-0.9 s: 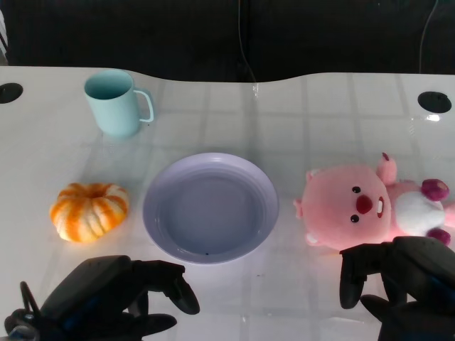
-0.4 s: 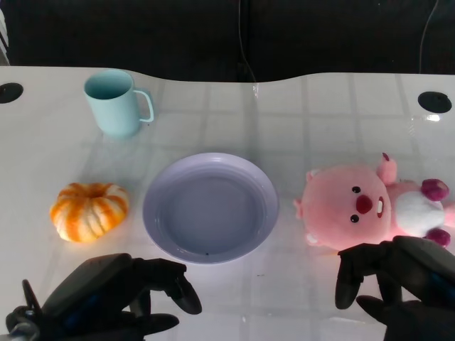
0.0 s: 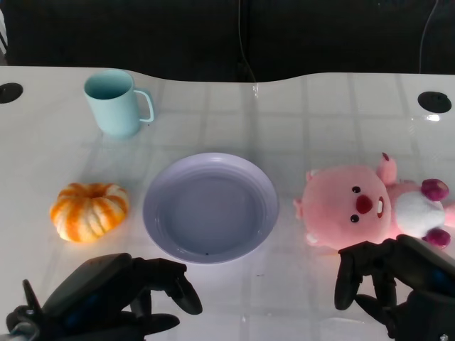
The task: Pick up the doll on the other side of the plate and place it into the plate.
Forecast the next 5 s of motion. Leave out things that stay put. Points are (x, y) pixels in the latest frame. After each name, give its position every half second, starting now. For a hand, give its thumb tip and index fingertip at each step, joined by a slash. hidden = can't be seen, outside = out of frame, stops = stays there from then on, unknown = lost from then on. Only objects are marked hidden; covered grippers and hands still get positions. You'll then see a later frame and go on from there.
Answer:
pink plush doll: (374, 210) (374, 210) (374, 210) (374, 210) (375, 207) (375, 199) (370, 191) (358, 186) (335, 181) (311, 175) (247, 182)
left robot hand: (178, 321)/(199, 311) (182, 325)/(202, 316) (181, 325)/(202, 316) (180, 325)/(201, 316) (178, 326)/(200, 316) (178, 328)/(199, 318) (179, 331)/(200, 321) (182, 331)/(203, 321) (182, 330)/(203, 321) (182, 329)/(203, 320) (182, 335)/(203, 326)
right robot hand: (355, 297)/(341, 308) (359, 267)/(333, 242) (388, 243)/(386, 156) (390, 243)/(386, 166) (393, 239)/(390, 175) (394, 228)/(394, 176) (390, 218)/(389, 170) (379, 213)/(376, 166) (356, 207)/(353, 156) (334, 202)/(329, 145) (272, 203)/(266, 152)

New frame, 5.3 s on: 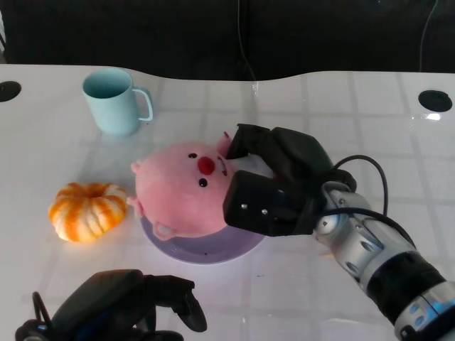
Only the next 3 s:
pink plush doll: (208, 186) (185, 186) stops
left robot hand: (183, 338)/(203, 330) (188, 340)/(209, 331) (190, 336)/(211, 328) (190, 334)/(211, 325) (183, 332)/(204, 323) (178, 330)/(199, 321) (178, 330)/(199, 321)
right robot hand: (235, 203)/(228, 156) (224, 201)/(208, 143) (270, 217)/(251, 162) (317, 241)/(293, 198) (354, 269)/(327, 254) (362, 281)/(341, 286) (359, 285)/(343, 291)

